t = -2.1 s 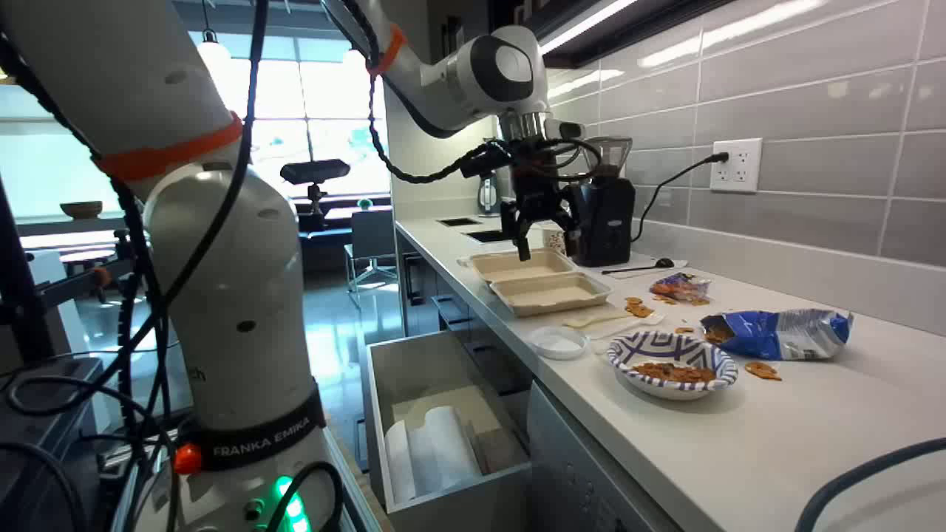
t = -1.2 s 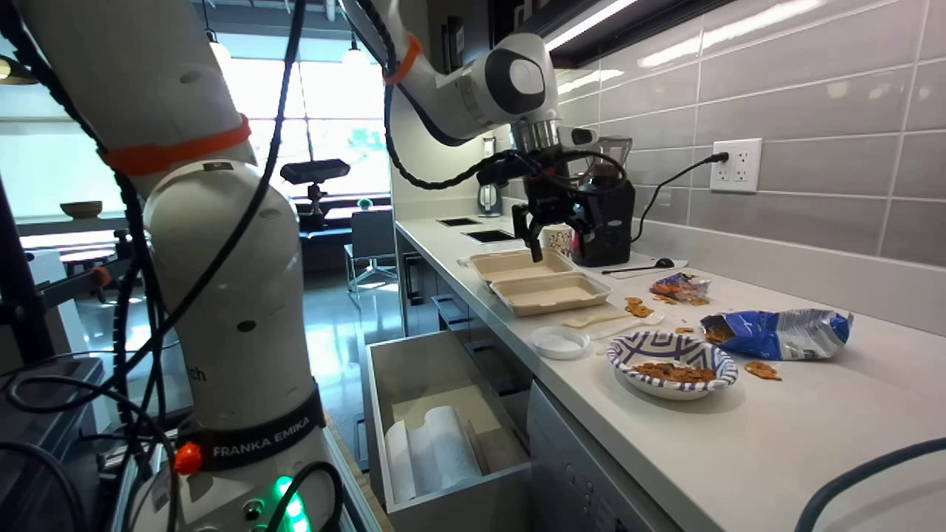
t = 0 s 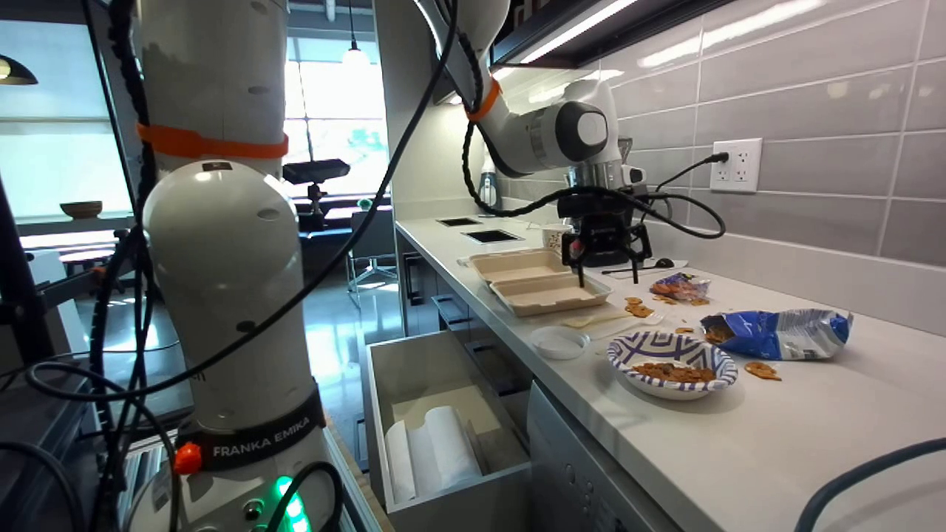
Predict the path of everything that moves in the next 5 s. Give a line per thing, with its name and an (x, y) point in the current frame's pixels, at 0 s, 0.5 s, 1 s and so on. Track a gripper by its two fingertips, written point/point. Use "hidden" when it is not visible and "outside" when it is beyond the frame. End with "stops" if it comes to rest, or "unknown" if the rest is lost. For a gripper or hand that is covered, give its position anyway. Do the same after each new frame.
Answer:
gripper: (633, 281)/(585, 285) (651, 290)/(602, 294) (651, 290)/(603, 296) (654, 296)/(607, 301) (658, 293)/(614, 300) (667, 291)/(624, 299) (670, 290)/(624, 295) (666, 292)/(620, 295) (665, 301)/(618, 302) (666, 311)/(619, 311) (667, 311)/(618, 311)

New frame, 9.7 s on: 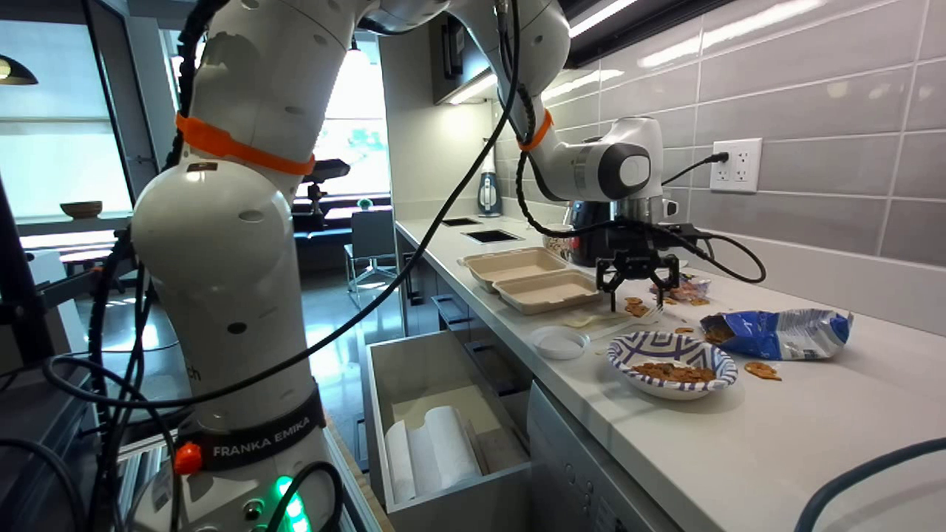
gripper: (657, 308)/(615, 309) (657, 309)/(619, 310) (654, 309)/(620, 310) (654, 307)/(622, 309) (659, 307)/(624, 308) (661, 308)/(627, 309) (662, 309)/(632, 311) stops

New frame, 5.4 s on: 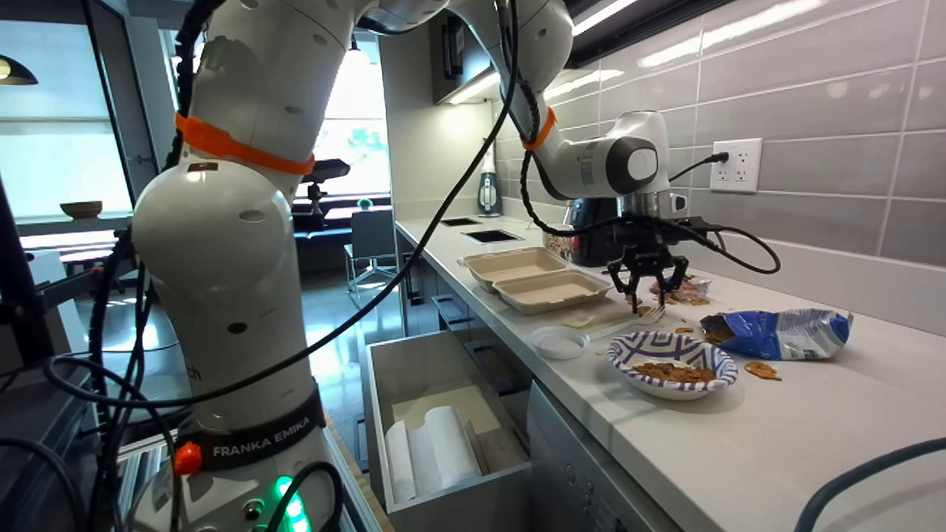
gripper: (661, 309)/(636, 311) (660, 309)/(637, 311) (660, 309)/(637, 311) (651, 305)/(628, 307) (643, 301)/(621, 303) (643, 298)/(622, 301) (647, 296)/(625, 299) (649, 296)/(627, 299) (682, 272)/(636, 278) (673, 269)/(623, 273) (665, 266)/(617, 270)

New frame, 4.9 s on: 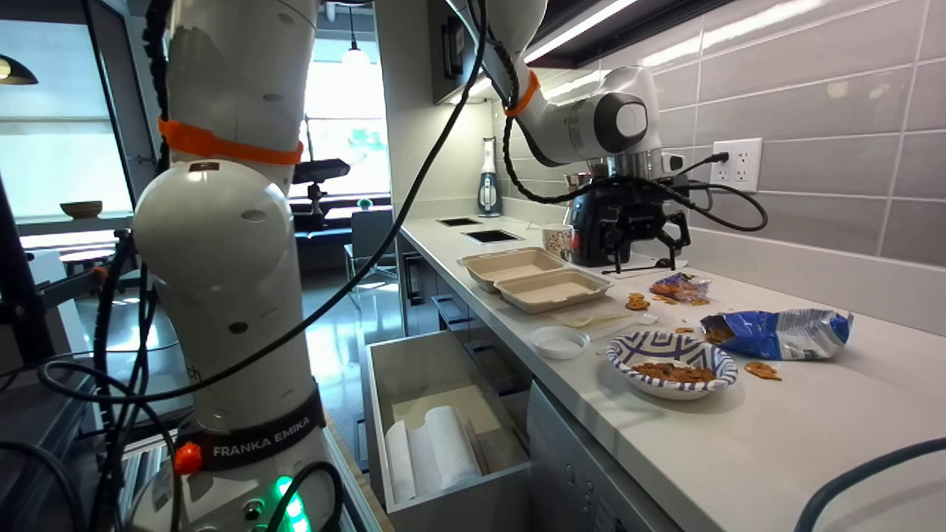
gripper: (671, 268)/(621, 272) (660, 264)/(612, 267) (660, 264)/(613, 267) (660, 264)/(613, 267) (661, 261)/(614, 265) (664, 268)/(616, 272) (664, 279)/(616, 283) (663, 289)/(616, 291) (664, 294)/(618, 297) (664, 297)/(622, 300) (667, 299)/(627, 302)

